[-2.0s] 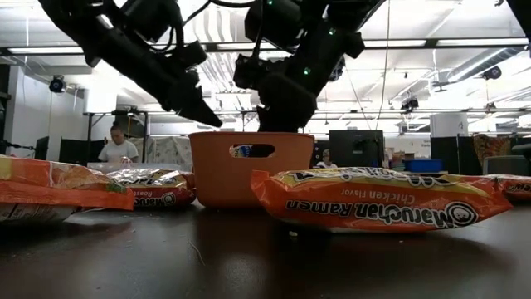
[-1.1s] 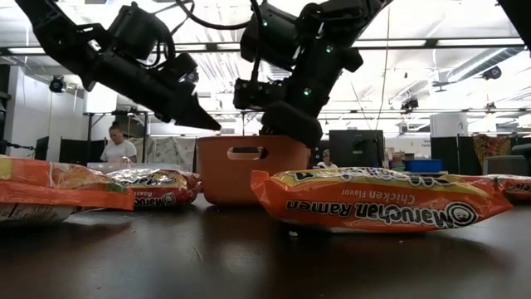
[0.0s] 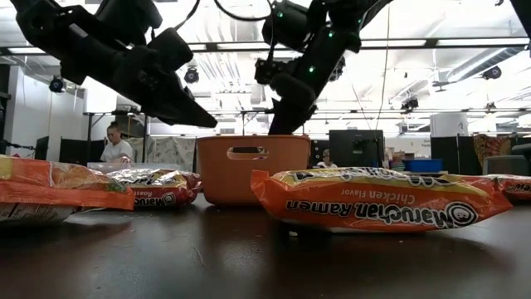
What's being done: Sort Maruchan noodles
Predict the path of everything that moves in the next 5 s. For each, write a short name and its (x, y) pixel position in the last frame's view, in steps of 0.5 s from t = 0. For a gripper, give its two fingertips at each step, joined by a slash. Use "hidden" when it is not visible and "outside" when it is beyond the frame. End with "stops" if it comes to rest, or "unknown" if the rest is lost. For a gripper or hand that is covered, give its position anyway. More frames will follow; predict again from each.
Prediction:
left gripper: (214, 127)/(217, 122) (219, 117)/(222, 110) (224, 106)/(227, 98) (229, 96)/(232, 86) (221, 120)/(223, 108) (229, 145)/(232, 134) (228, 140)/(231, 131) (227, 136)/(229, 128) (227, 131)/(228, 124) (228, 125)/(229, 116) (229, 122)/(230, 110)
right gripper: (270, 148)/(266, 144) (268, 149)/(264, 145) (265, 151)/(261, 147) (262, 153)/(258, 149) (261, 134)/(256, 130) (261, 155)/(256, 150) (266, 161)/(260, 156) (271, 167)/(264, 162) (276, 172)/(268, 167) (281, 175)/(274, 169) (284, 176)/(279, 170)

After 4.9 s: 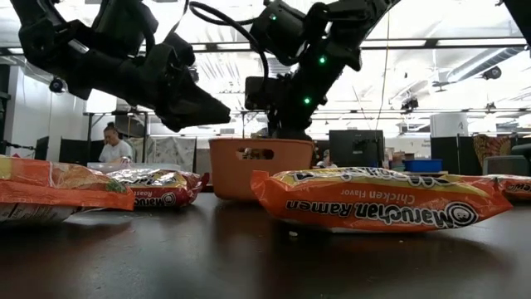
red and yellow roast chicken ramen packet: (150, 188) (150, 188) (149, 188) (149, 188) (149, 188) (149, 188) (149, 188) (149, 188) (151, 187) (144, 177) (139, 134)
left gripper: (228, 121)/(230, 110) (230, 122)/(231, 110) (230, 112)/(230, 99) (213, 98)/(213, 87) (166, 108)/(169, 103) (127, 128)/(131, 125) (112, 160)/(123, 154) (107, 180)/(134, 168) (117, 185)/(142, 177) (131, 169)/(142, 165) (132, 125)/(139, 122)
right gripper: (284, 176)/(279, 170) (283, 175)/(278, 169) (282, 156)/(277, 152) (286, 106)/(282, 103) (306, 52)/(302, 47) (330, 20)/(327, 13) (342, 18)/(341, 10) (342, 22)/(340, 15) stops

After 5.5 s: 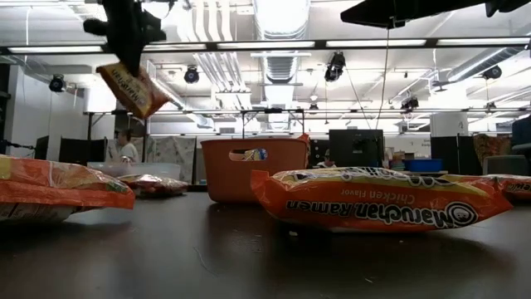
red and yellow roast chicken ramen packet: (134, 89) (142, 128) (145, 143) (149, 154) (155, 161) (164, 161) stops
left gripper: (133, 77)/(137, 76) (144, 117)/(148, 116) (149, 135)/(153, 134) (154, 146)/(158, 145) (163, 154)/(167, 152) (179, 154)/(182, 153) (189, 151)/(192, 150) (213, 126)/(216, 124) (240, 88)/(243, 85) (237, 65)/(239, 60) (239, 69)/(241, 64)
right gripper: (342, 22)/(340, 15) (343, 29)/(341, 23) (343, 34)/(341, 30) (343, 34)/(341, 30) (343, 34)/(341, 30) (343, 34)/(341, 30) (343, 34)/(341, 30) (347, 44)/(345, 38) (365, 69)/(360, 62) (421, 129)/(414, 124) (470, 177)/(464, 173)

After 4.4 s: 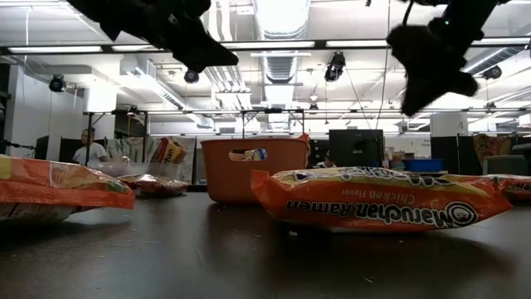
orange chicken ramen packet: (495, 188) (495, 188) (495, 188) (495, 188) (495, 187) (495, 187) (496, 186) (420, 162) (412, 162) (435, 189) (431, 189)
left gripper: (236, 64)/(238, 59) (238, 68)/(241, 63) (240, 74)/(242, 69) (241, 77)/(243, 72) (241, 77)/(243, 72) (241, 77)/(243, 72) (241, 77)/(243, 72) (241, 77)/(243, 72) (248, 68)/(250, 63) (270, 58)/(272, 52) (291, 67)/(293, 61)
right gripper: (409, 117)/(402, 112) (471, 175)/(465, 172) (465, 184)/(459, 179) (461, 190)/(464, 183) (461, 191)/(476, 183) (462, 191)/(476, 182) (464, 191)/(476, 182) (405, 144)/(413, 139) (398, 135)/(404, 132) (417, 149)/(412, 145) (458, 177)/(451, 173)

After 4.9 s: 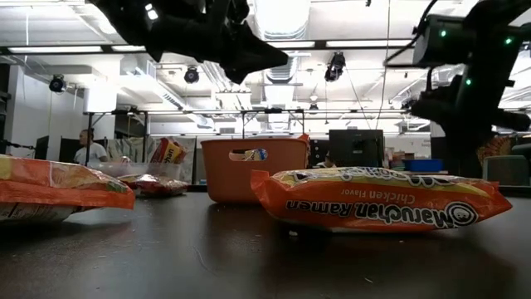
orange chicken ramen packet: (431, 189) hidden hidden hidden (390, 183) (397, 186) hidden hidden (397, 185) hidden hidden
left gripper: (286, 63)/(288, 56) (312, 82)/(314, 77) (339, 101)/(341, 97) (358, 121)/(360, 116) (366, 140)/(369, 135) (365, 145)/(369, 140) (361, 150)/(364, 146) (364, 135)/(368, 131) (368, 130)/(372, 125) (360, 150)/(363, 146) (365, 153)/(369, 148)
right gripper: (461, 179)/(455, 174) (443, 169)/(436, 165) (424, 160)/(418, 156) (407, 155)/(402, 151) (394, 158)/(390, 154) (408, 177)/(402, 172) (421, 174)/(416, 169) (377, 161)/(373, 155) (377, 182)/(372, 176) (410, 158)/(405, 154) (414, 160)/(403, 155)

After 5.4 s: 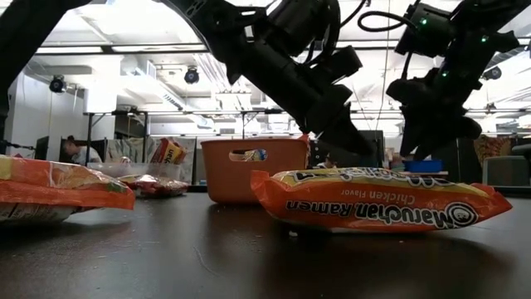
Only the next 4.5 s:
orange chicken ramen packet: hidden hidden hidden hidden hidden (377, 184) (373, 179) (372, 155) (363, 128) (328, 91)
left gripper: (369, 155)/(373, 150) (369, 175)/(373, 170) (359, 188)/(364, 183) (351, 193)/(356, 189) (346, 194)/(351, 190) (344, 194)/(349, 190) (344, 194)/(349, 190) (344, 127)/(348, 122) (332, 66)/(335, 61) (272, 32)/(274, 27)
right gripper: (417, 161)/(402, 155) (410, 182)/(391, 174) (415, 188)/(390, 180) (408, 191)/(381, 176) (394, 192)/(367, 166) (390, 191)/(359, 161) (386, 190)/(361, 167) (390, 164)/(367, 140) (388, 134)/(367, 112) (359, 90)/(338, 77)

